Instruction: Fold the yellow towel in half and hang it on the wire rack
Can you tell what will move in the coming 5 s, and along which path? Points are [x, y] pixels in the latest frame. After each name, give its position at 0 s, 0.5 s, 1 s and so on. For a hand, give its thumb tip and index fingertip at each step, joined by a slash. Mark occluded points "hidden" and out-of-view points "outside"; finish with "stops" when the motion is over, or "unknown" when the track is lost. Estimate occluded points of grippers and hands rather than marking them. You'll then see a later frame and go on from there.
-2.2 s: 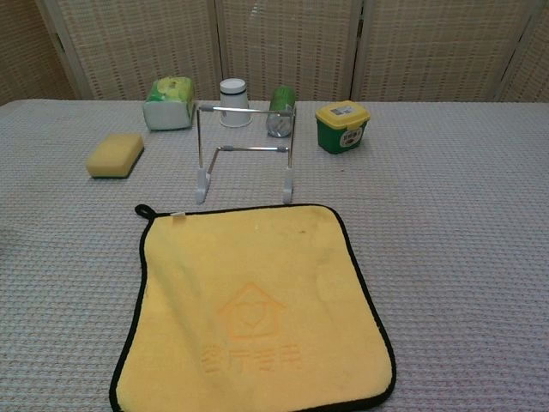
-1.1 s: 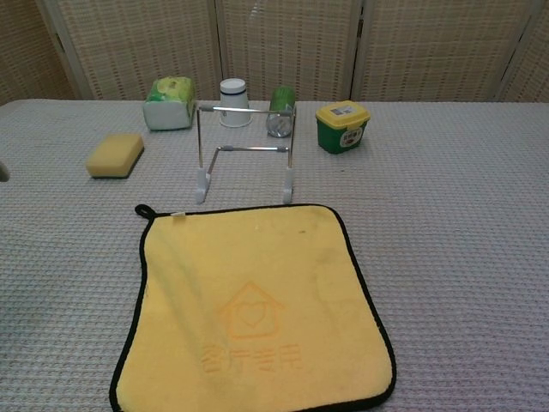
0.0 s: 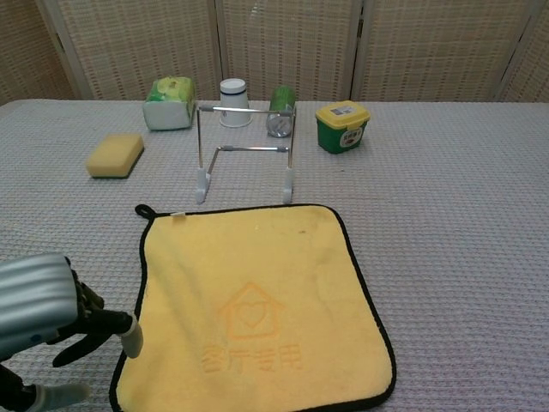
yellow towel with dark backing: [250, 307] [250, 307] [250, 307] [250, 307] [250, 307] [250, 307] [250, 307] [250, 307] [249, 305] [245, 285] [241, 264]
left robot hand: [88, 391]/[133, 354] [100, 410]/[147, 373] [116, 410]/[158, 376] [134, 401]/[158, 377] [138, 389]/[151, 375] [138, 384]/[148, 370] [136, 383]/[145, 369] [133, 384]/[143, 371] [128, 381]/[138, 366] [124, 339]/[132, 323] [124, 281]/[131, 263]
right robot hand: outside outside outside outside outside [479, 294]/[434, 255] [431, 344]/[385, 302] [395, 395]/[352, 356] [375, 388]/[352, 363] [348, 334]/[339, 317] [328, 277]/[322, 261]

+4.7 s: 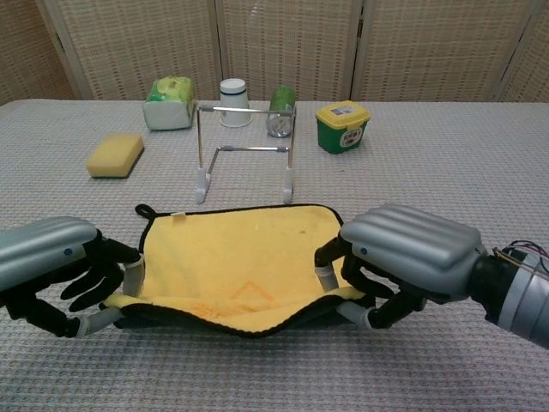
yellow towel with dark backing: [243, 272] [240, 259] [237, 253] [237, 248] [238, 248] [240, 247] stops
left robot hand: [123, 312]/[130, 296] [125, 259]/[132, 241] [131, 237]/[140, 219] [133, 233]/[142, 215] [129, 230]/[159, 196] [101, 219]/[132, 169] [88, 218]/[120, 162] [74, 217]/[107, 159] [67, 225]/[102, 165] [61, 232]/[98, 174] [59, 239]/[98, 180]
right robot hand: [338, 307]/[331, 290] [322, 257]/[317, 241] [301, 228]/[295, 213] [289, 208]/[284, 194] [292, 204]/[287, 191] [299, 204]/[294, 190] [303, 203]/[292, 187] [313, 202]/[286, 163] [347, 220]/[320, 190] [366, 236]/[333, 212] [359, 241]/[322, 220]

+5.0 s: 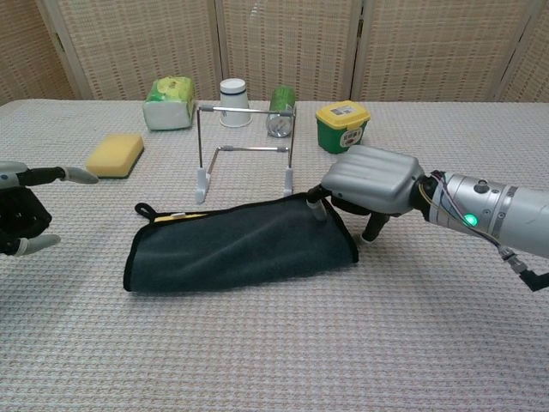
yellow towel with dark backing: [242, 245] [238, 244] [221, 212] [250, 105] [238, 92] [236, 99] [238, 108] [236, 108] [234, 121] [234, 142] [234, 142]
left robot hand: [59, 239]/[98, 180] [53, 236]/[91, 179] [45, 228]/[82, 167] [37, 217]/[74, 156] [24, 207]/[59, 140] [16, 212]/[51, 144] [5, 217]/[39, 150] [0, 227]/[25, 158] [0, 230]/[21, 162] [0, 215]/[15, 145] outside
right robot hand: [359, 241]/[322, 220] [336, 229]/[311, 213] [302, 149]/[278, 129] [279, 2]/[256, 0] [266, 1]/[244, 0] [259, 11]/[241, 3] [260, 32]/[245, 16] [254, 31]/[239, 14] [252, 36]/[233, 10] [274, 30]/[256, 0] [359, 17]/[345, 0]

